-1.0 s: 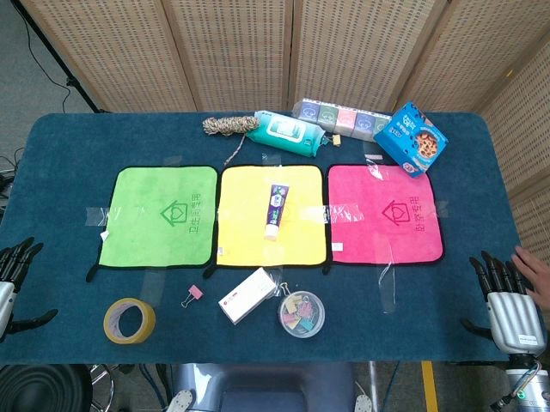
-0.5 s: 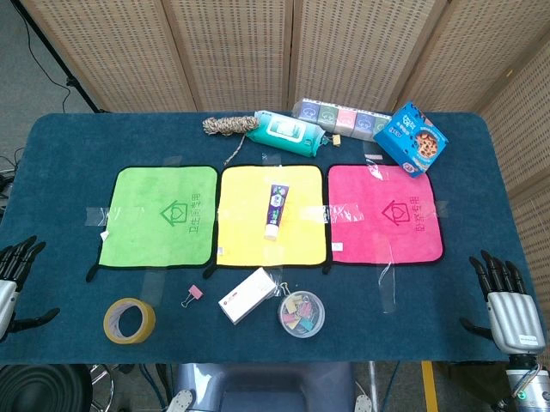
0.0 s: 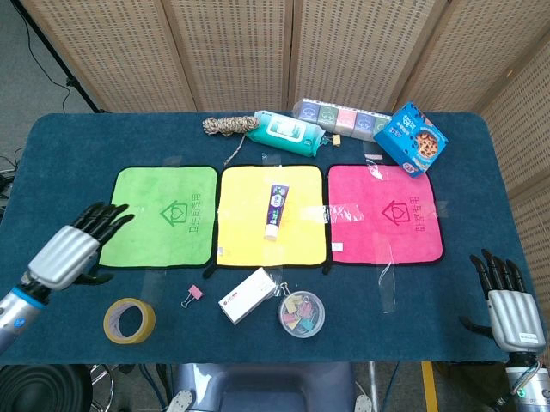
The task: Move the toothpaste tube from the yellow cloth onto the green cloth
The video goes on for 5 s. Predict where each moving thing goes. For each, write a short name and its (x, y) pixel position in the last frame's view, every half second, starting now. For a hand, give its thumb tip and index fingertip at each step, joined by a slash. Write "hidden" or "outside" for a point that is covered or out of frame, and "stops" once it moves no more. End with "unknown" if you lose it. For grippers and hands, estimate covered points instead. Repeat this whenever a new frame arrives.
purple toothpaste tube: (276, 211) (276, 211) (276, 211) (276, 211) (276, 211) (268, 211) (249, 211) (230, 211) (210, 208) (190, 204) (174, 201)
left robot hand: (113, 276)/(134, 215) (198, 261)/(244, 219) (243, 248)/(289, 211) (259, 247)/(302, 213) (255, 250)/(295, 219) (245, 250)/(282, 221) (227, 250)/(262, 221) (207, 250)/(242, 220) (188, 250)/(221, 218) (170, 249)/(202, 216) (155, 247)/(185, 214)
right robot hand: (460, 318)/(472, 256) (476, 314)/(493, 252) (500, 310)/(527, 249) (514, 308)/(547, 249) (517, 307)/(548, 249) (516, 307)/(548, 249) (514, 307)/(547, 248) (509, 308)/(541, 248) (504, 310)/(533, 249) (499, 311)/(527, 251) (494, 313)/(520, 252)

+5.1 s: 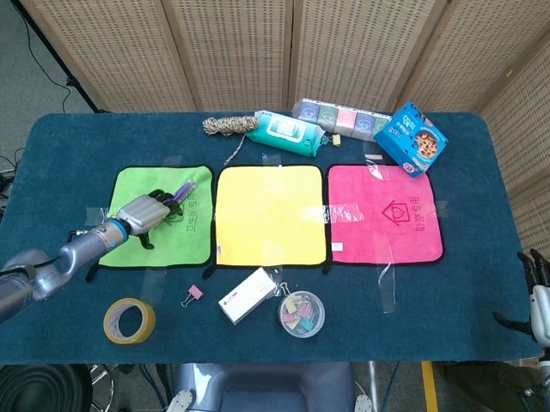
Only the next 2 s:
purple toothpaste tube: (171, 201) (157, 201) stops
left robot hand: (152, 247)/(181, 214) (137, 249)/(165, 214) (128, 247)/(153, 205) (91, 259)/(98, 199) (46, 287)/(22, 226)
right robot hand: (493, 313)/(518, 252) (488, 315)/(510, 253) (483, 315)/(504, 253) (482, 311)/(501, 249) (483, 310)/(502, 249)

